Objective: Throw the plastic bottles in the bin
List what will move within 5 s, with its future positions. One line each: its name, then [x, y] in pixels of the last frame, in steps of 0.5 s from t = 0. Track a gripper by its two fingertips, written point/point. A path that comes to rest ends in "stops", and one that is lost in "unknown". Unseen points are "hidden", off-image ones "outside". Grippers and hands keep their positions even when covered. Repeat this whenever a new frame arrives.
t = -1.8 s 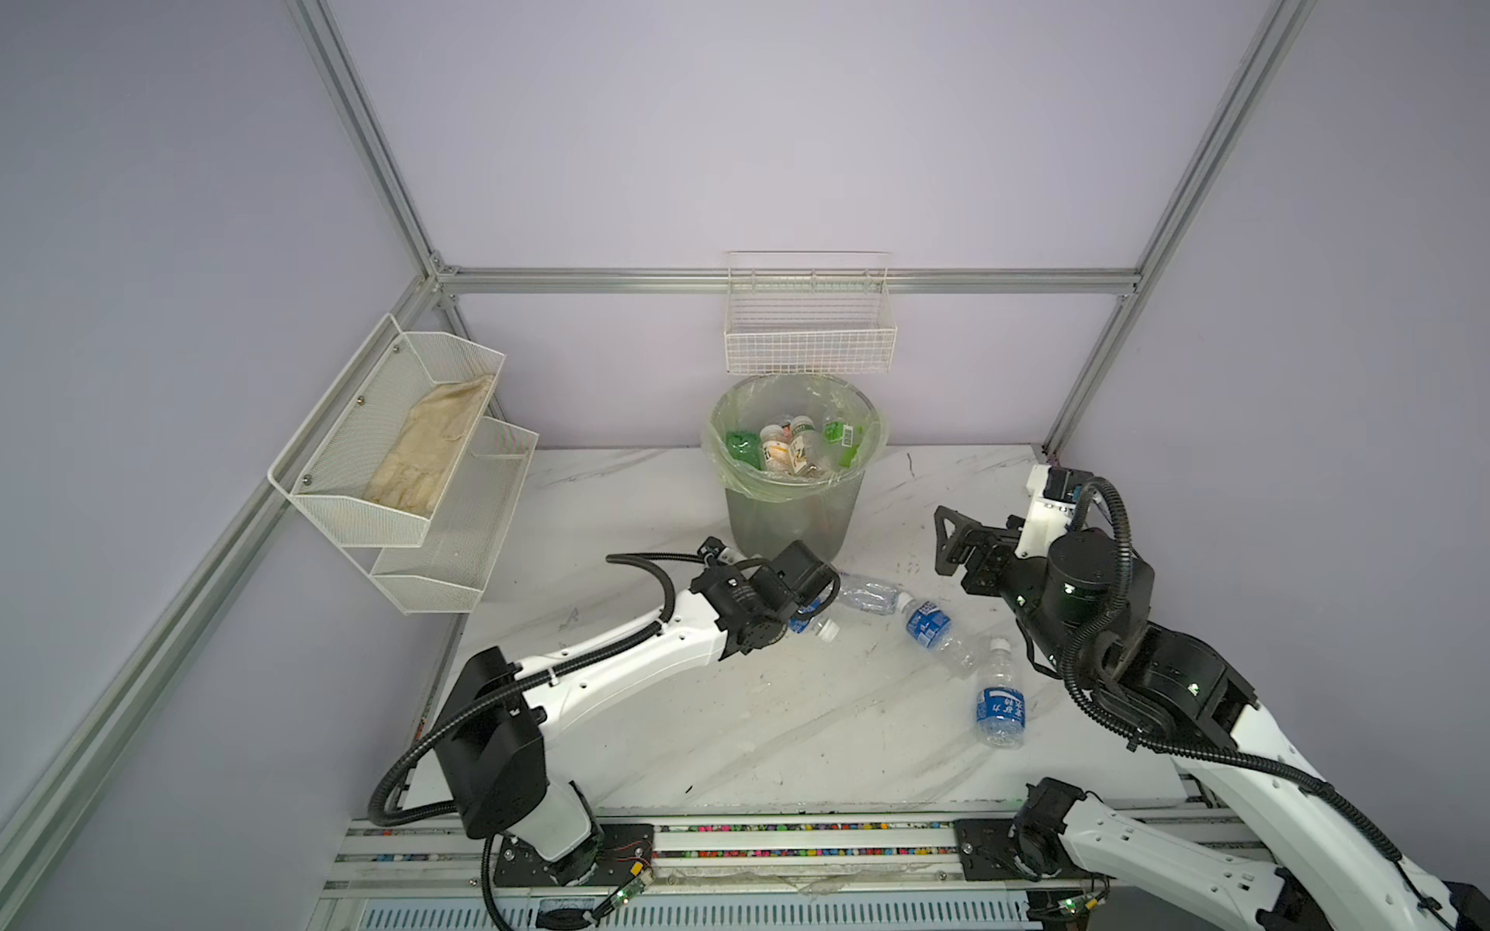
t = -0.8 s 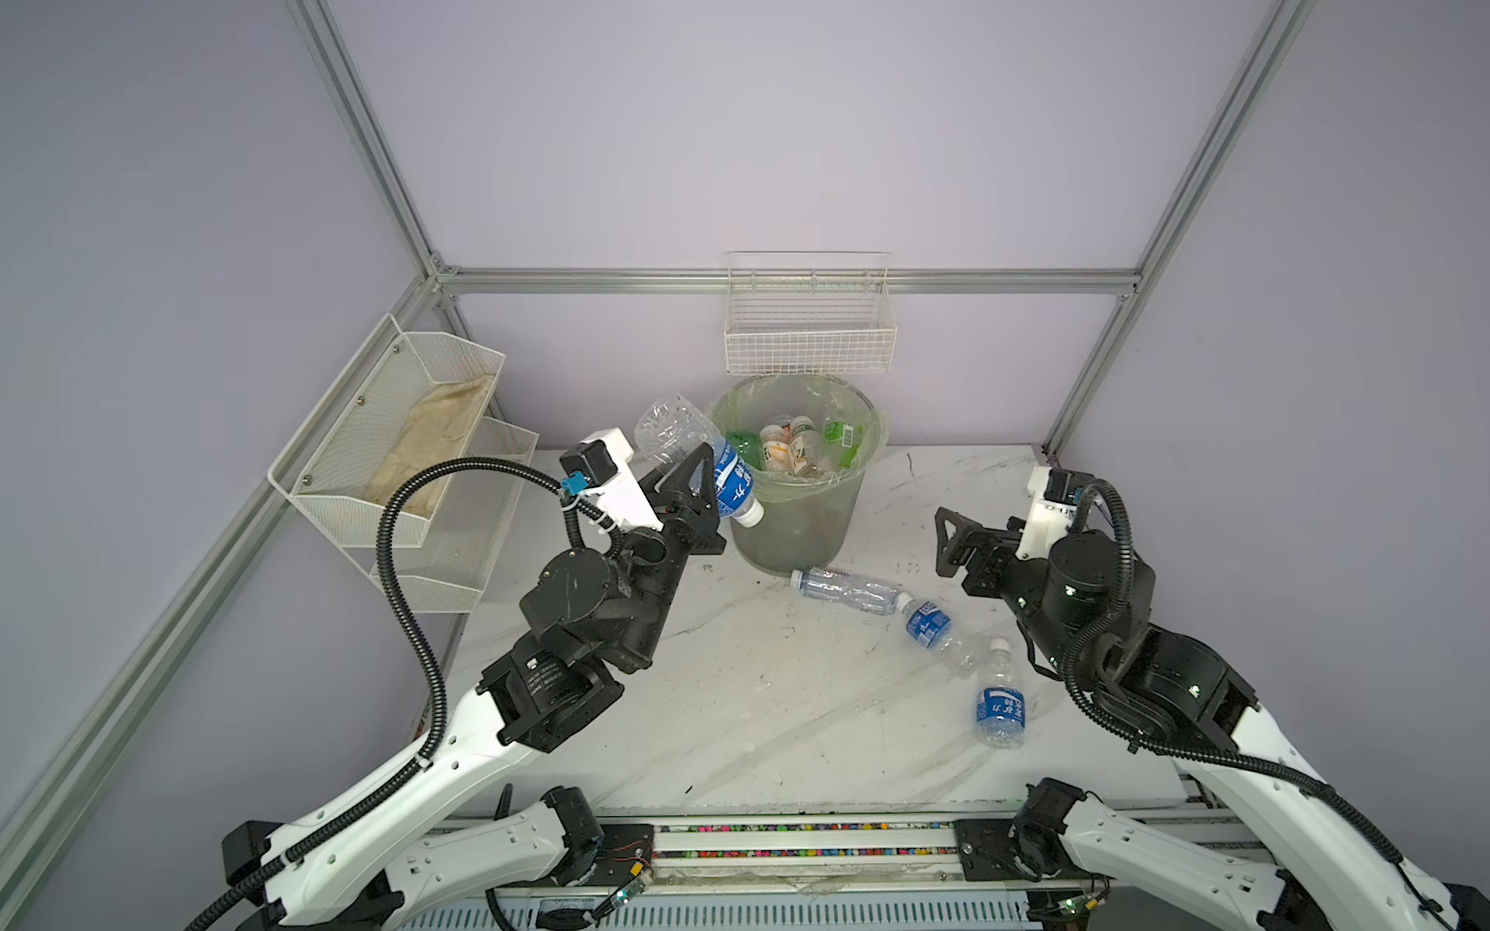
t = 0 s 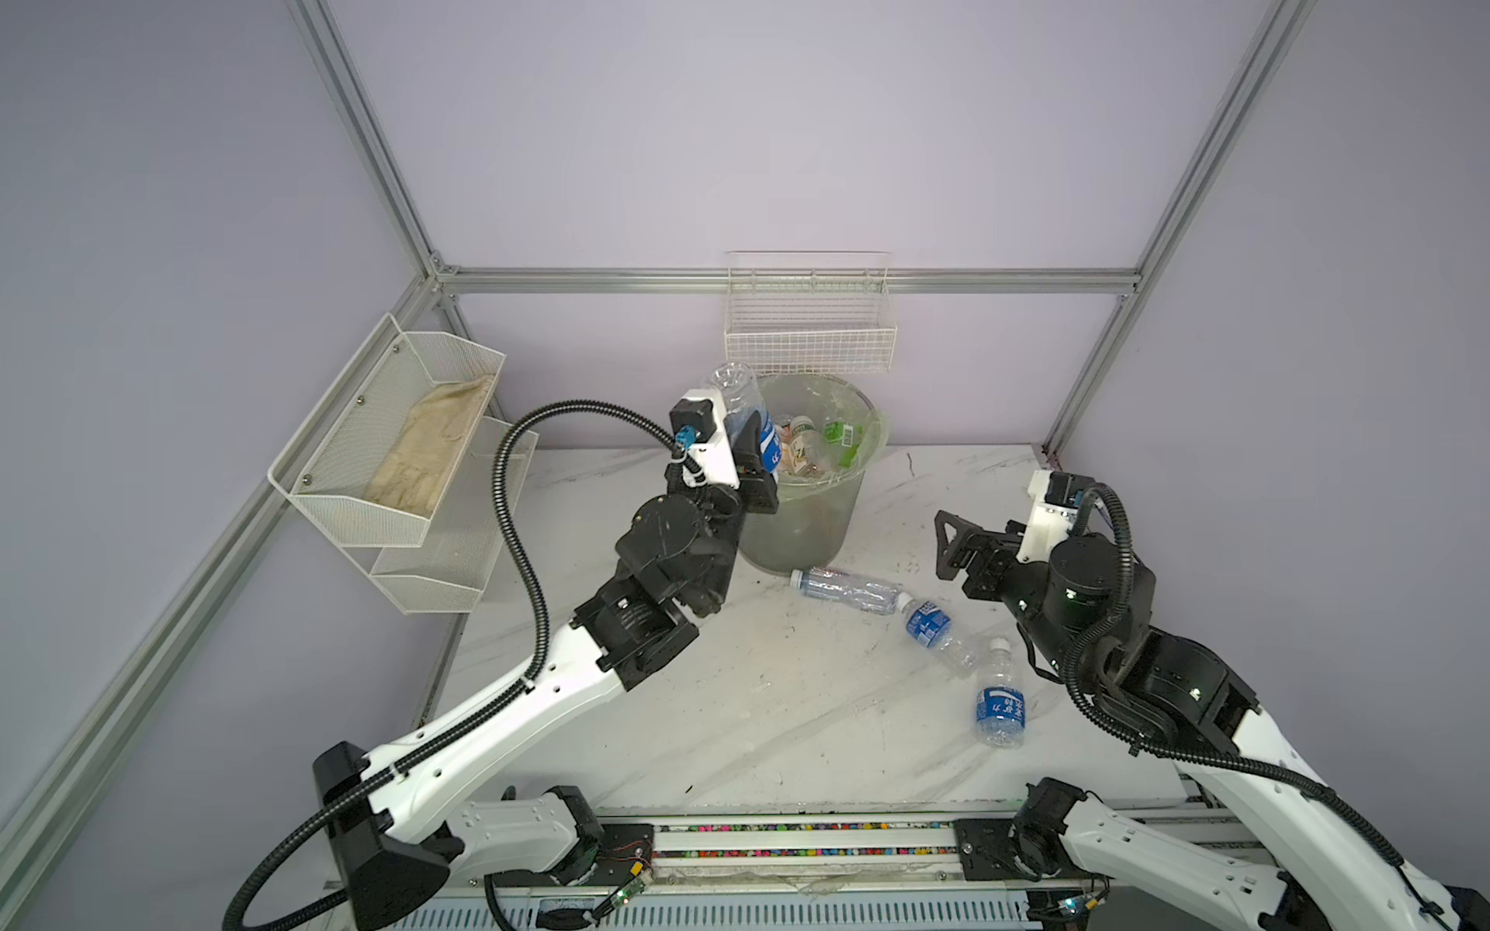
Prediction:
blue-label plastic bottle: [745, 419] [789, 405] stops
robot's left gripper: [731, 411]/[750, 411] [720, 360]/[794, 364] [624, 331]/[710, 323] [649, 423]/[725, 422] [623, 493]/[693, 491] [600, 536]/[666, 532] [564, 571]/[632, 570] [533, 599]/[604, 598] [521, 621]/[594, 619] stops
robot's right gripper: [939, 515]/[1005, 525] [956, 521]/[1021, 532] [946, 523]/[1010, 533] [908, 530]/[972, 537] [871, 561]/[934, 560] [846, 583]/[905, 570] [830, 606]/[882, 586] [831, 593]/[881, 573] [824, 598]/[870, 577] [820, 603]/[863, 582] [820, 610]/[860, 592]

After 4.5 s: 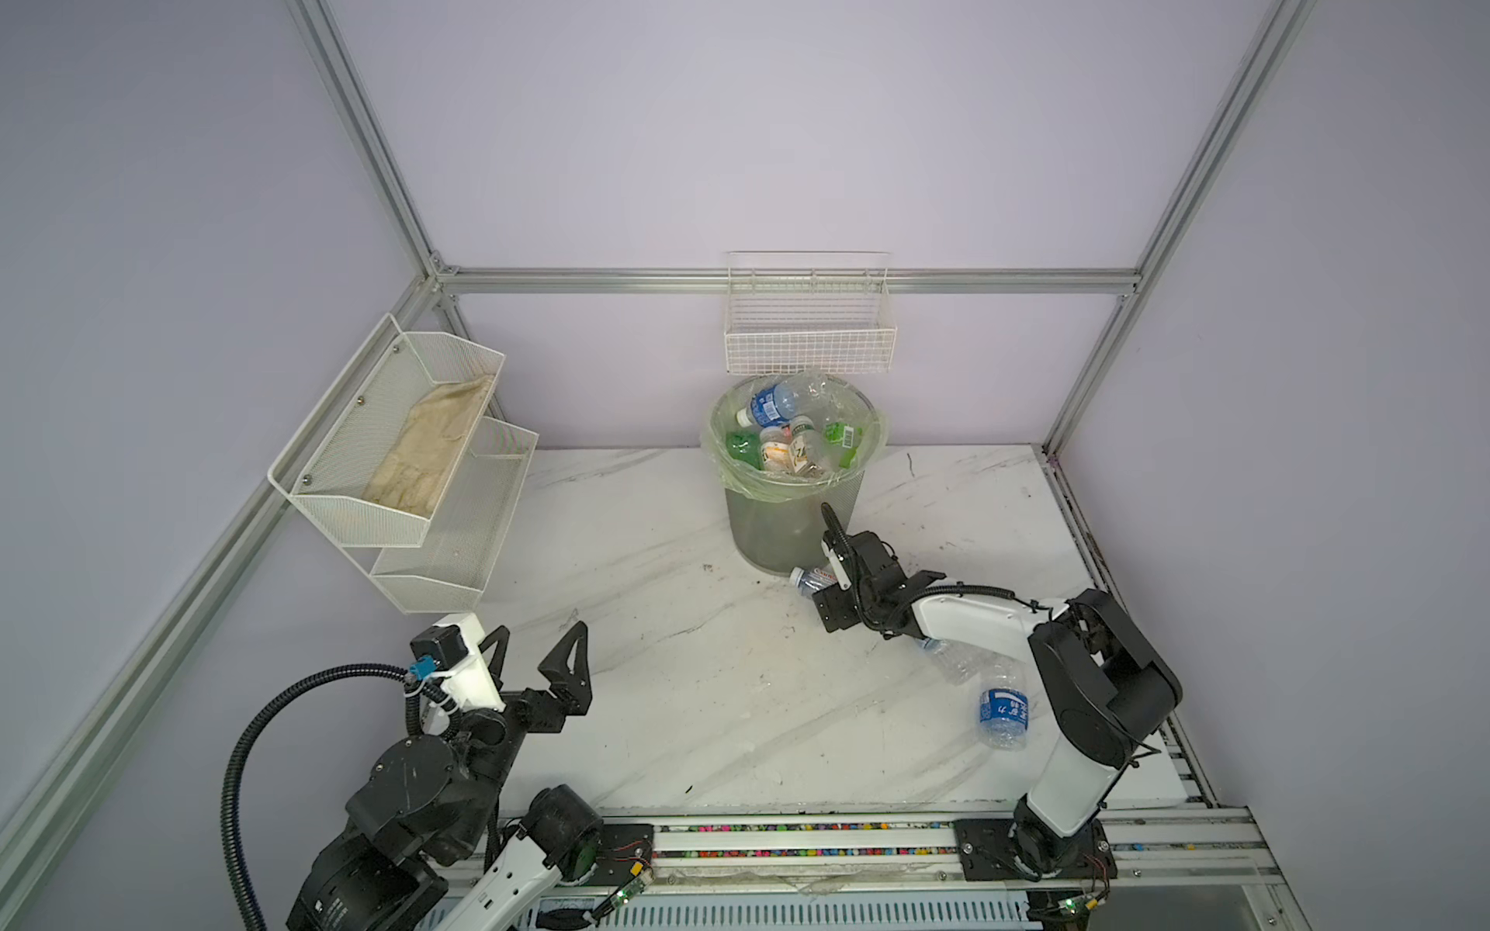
clear unlabeled plastic bottle: [845, 598] [841, 605] [838, 610] [834, 614] [804, 593] [857, 519] [882, 445] [808, 391] [782, 431] [782, 449] [782, 449]
robot's left gripper: [514, 627]/[587, 624] [515, 625]/[589, 622] [517, 624]/[590, 621] [523, 625]/[596, 622] [524, 624]/[597, 621] [532, 626]/[603, 623] [532, 626]/[604, 623] [537, 623]/[609, 621] [538, 623]/[609, 623] [552, 618]/[622, 618] [589, 607]/[657, 608]
robot's right gripper: [820, 604]/[864, 583] [820, 611]/[860, 593] [824, 621]/[862, 605] [827, 632]/[846, 623] [787, 620]/[804, 608] [824, 550]/[842, 539] [879, 471]/[902, 462] [782, 429]/[834, 406] [817, 415]/[885, 389] [852, 452]/[922, 433] [877, 496]/[947, 488]

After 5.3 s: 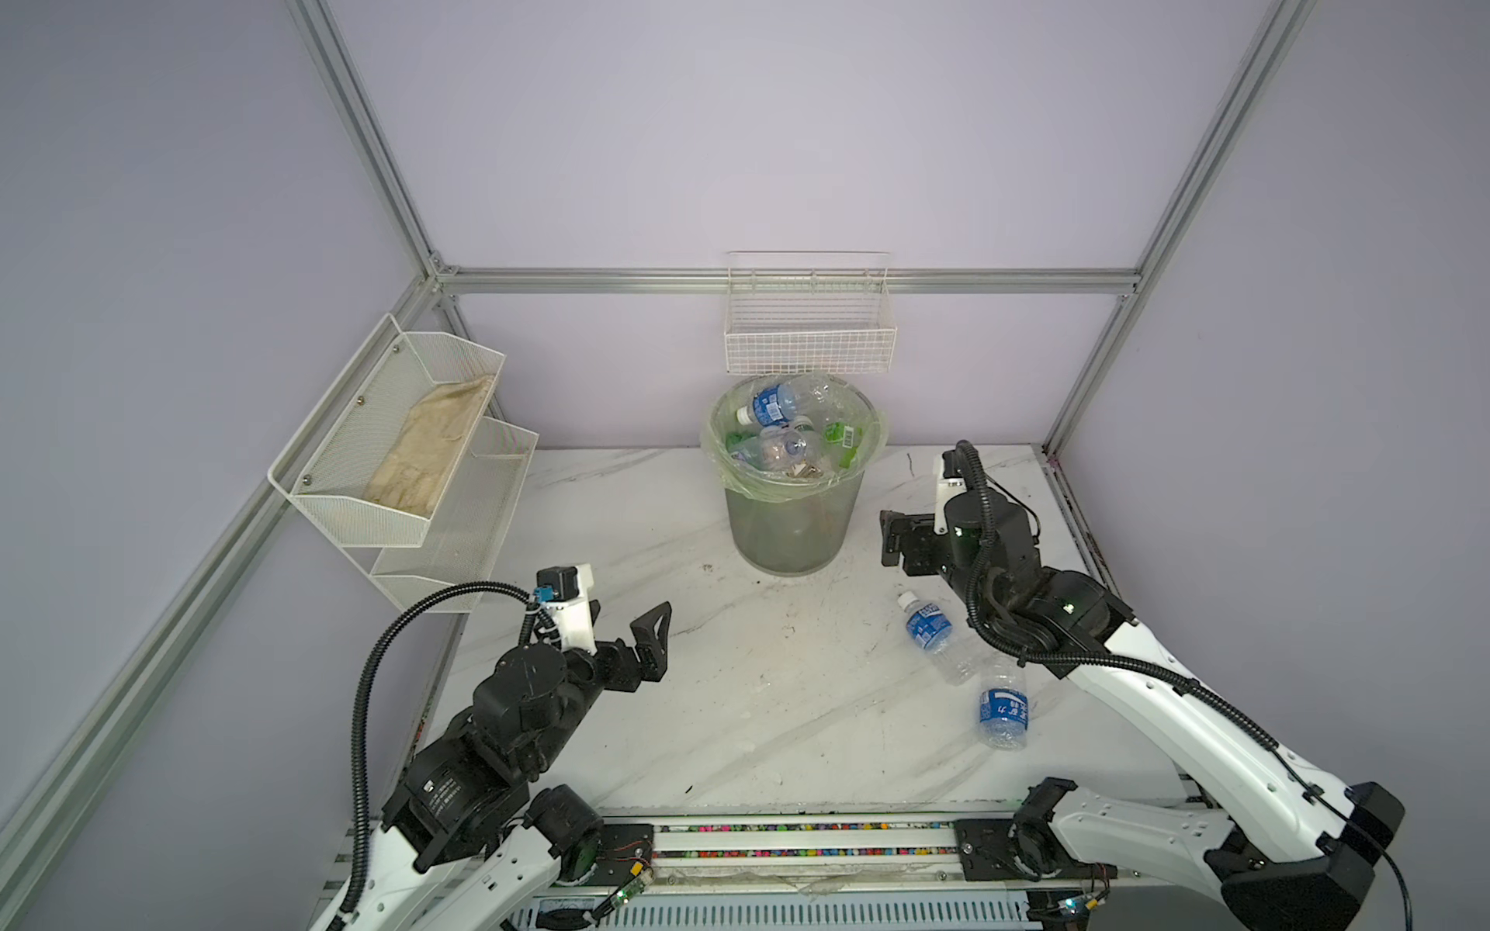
blue-label plastic bottle: [938, 635] [938, 635] [938, 635] [938, 636] [934, 640] [920, 641] [901, 636] [889, 614] [896, 561] [926, 504] [950, 441]
robot's right gripper: [883, 514]/[950, 512] [882, 543]/[945, 543] [890, 564]/[950, 572] [898, 589]/[956, 601] [901, 605]/[958, 616] [883, 614]/[935, 626] [880, 625]/[914, 634] [865, 608]/[895, 615] [869, 542]/[897, 547] [909, 483]/[935, 483] [944, 419]/[970, 414]

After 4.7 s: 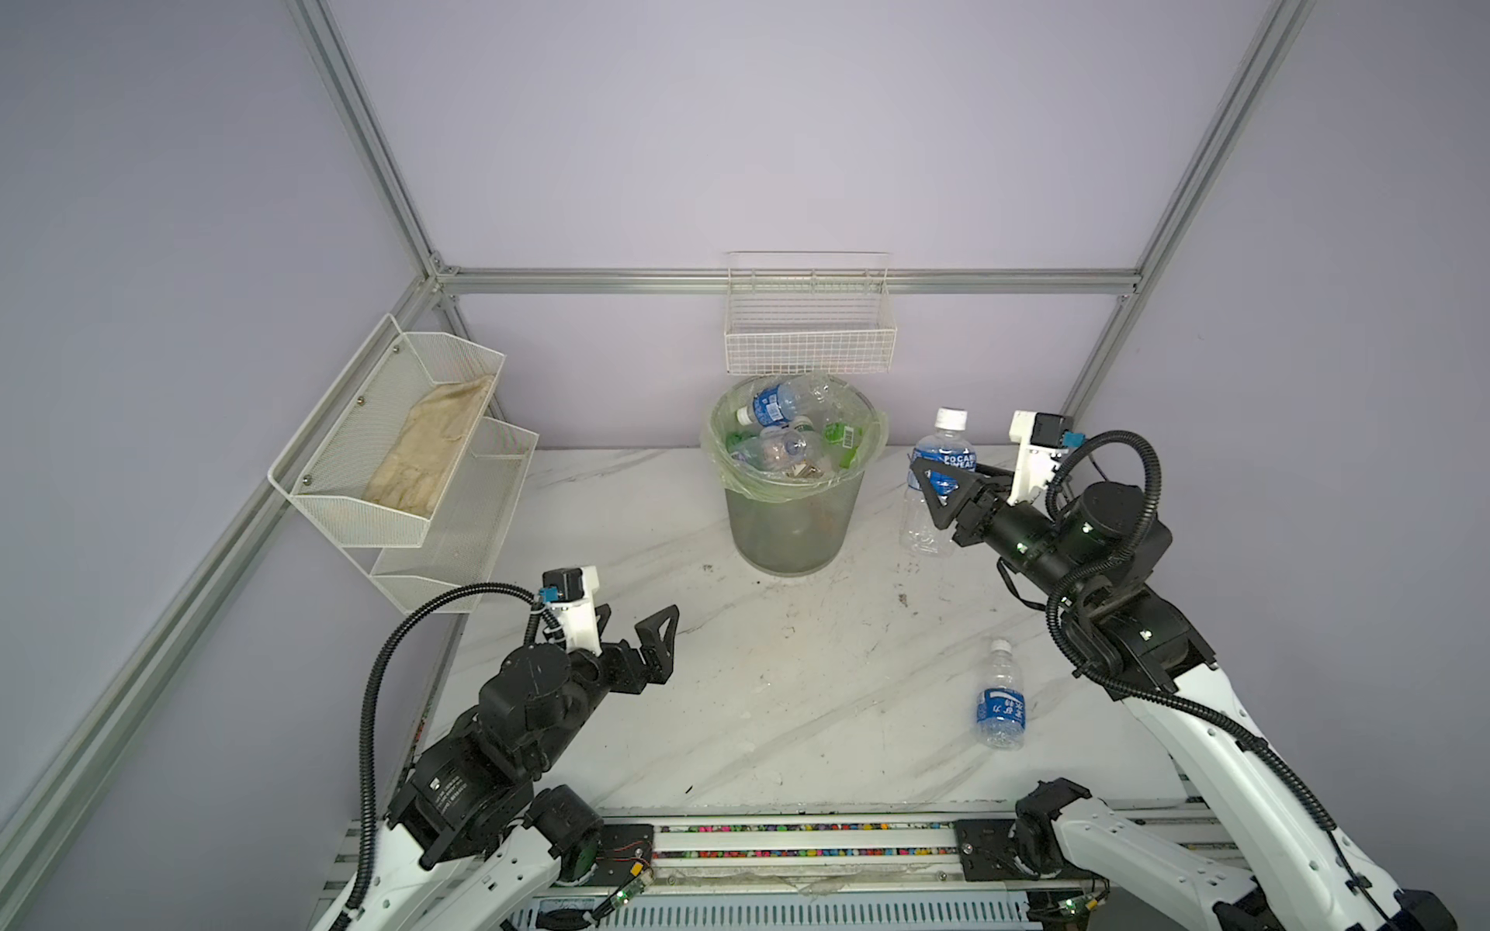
blue-label plastic bottle: [936, 484] [959, 412] [856, 392] [827, 419] stops
robot's left gripper: [615, 608]/[678, 610] [617, 608]/[680, 609] [611, 609]/[675, 611] [617, 609]/[682, 610] [625, 610]/[688, 612] [725, 614]/[786, 629] [873, 651]/[933, 680] [937, 649]/[999, 673] [970, 676]/[1030, 704] [982, 684]/[1020, 702] [964, 668]/[995, 681]
robot's right gripper: [916, 462]/[942, 461] [937, 389]/[964, 386] [818, 399]/[865, 406] [869, 362]/[920, 367] [912, 397]/[968, 415] [950, 467]/[1008, 497] [978, 471]/[1037, 505] [993, 471]/[1053, 505] stops

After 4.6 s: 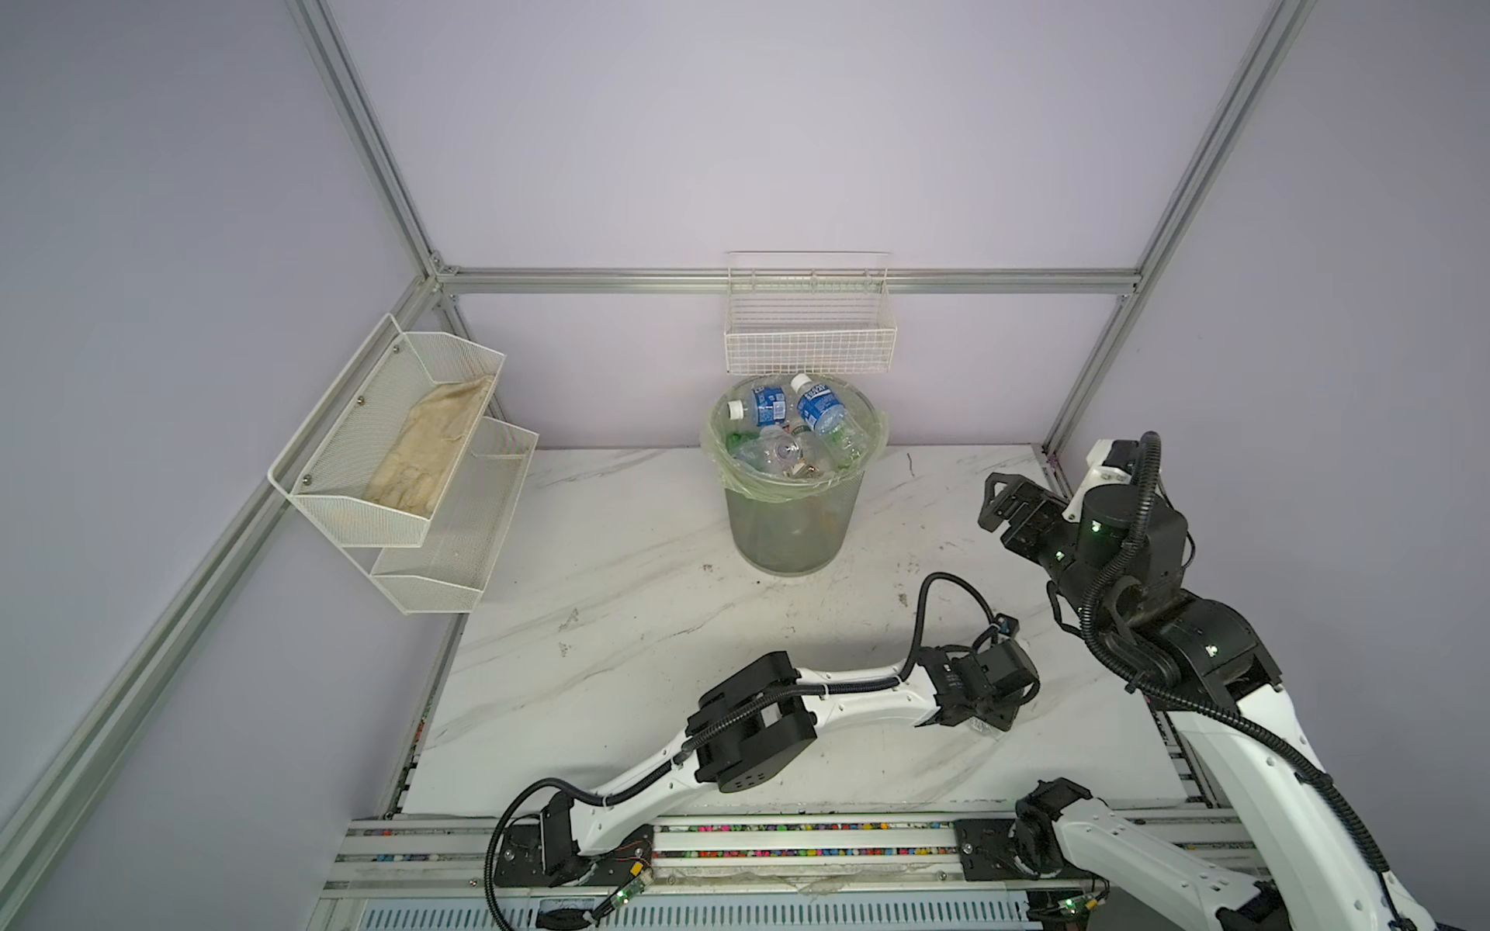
blue-label plastic bottle: hidden hidden hidden [856, 443] [805, 403] [793, 391] [808, 399] [823, 410] [841, 435] stops
robot's left gripper: [985, 684]/[1015, 698] [951, 655]/[981, 667] [913, 560]/[946, 571] [832, 447]/[871, 457] [758, 405]/[796, 411] [779, 376]/[814, 382] [785, 337]/[818, 342] [763, 347]/[833, 357] [708, 302]/[790, 309] [724, 400]/[794, 405] [636, 443]/[710, 442]
robot's right gripper: [989, 478]/[1050, 510] [993, 478]/[1054, 510] [997, 481]/[1058, 512] [1000, 487]/[1061, 518] [999, 488]/[1060, 519] [999, 488]/[1060, 519] [1001, 489]/[1062, 520] [998, 489]/[1059, 519] [984, 492]/[1044, 521] [895, 507]/[940, 516] [873, 456]/[899, 462]

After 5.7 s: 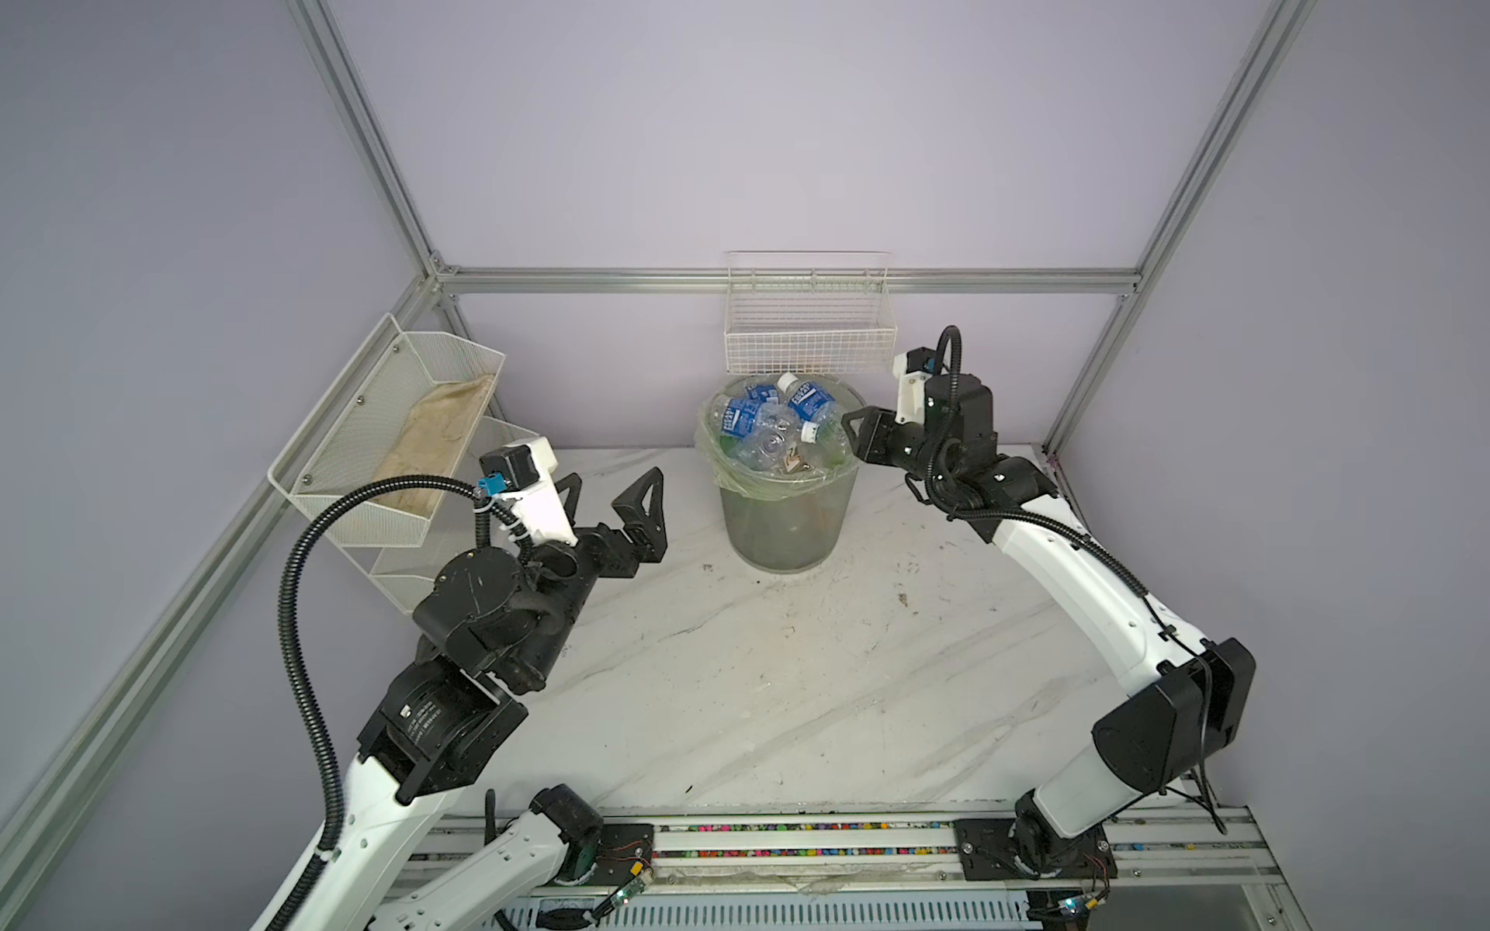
robot's left gripper: [585, 477]/[661, 473] [558, 496]/[636, 489] [520, 533]/[602, 519] [534, 568]/[614, 554] [547, 588]/[622, 575] [554, 605]/[627, 593] [554, 622]/[624, 609] [550, 623]/[618, 609] [539, 638]/[605, 622] [538, 647]/[601, 630] [513, 675]/[575, 649]
robot's right gripper: [843, 418]/[864, 422] [894, 404]/[939, 410] [968, 439]/[1032, 450] [985, 510]/[1052, 529] [988, 550]/[1052, 571] [985, 558]/[1052, 579] [980, 572]/[1046, 592] [973, 584]/[1037, 604] stops

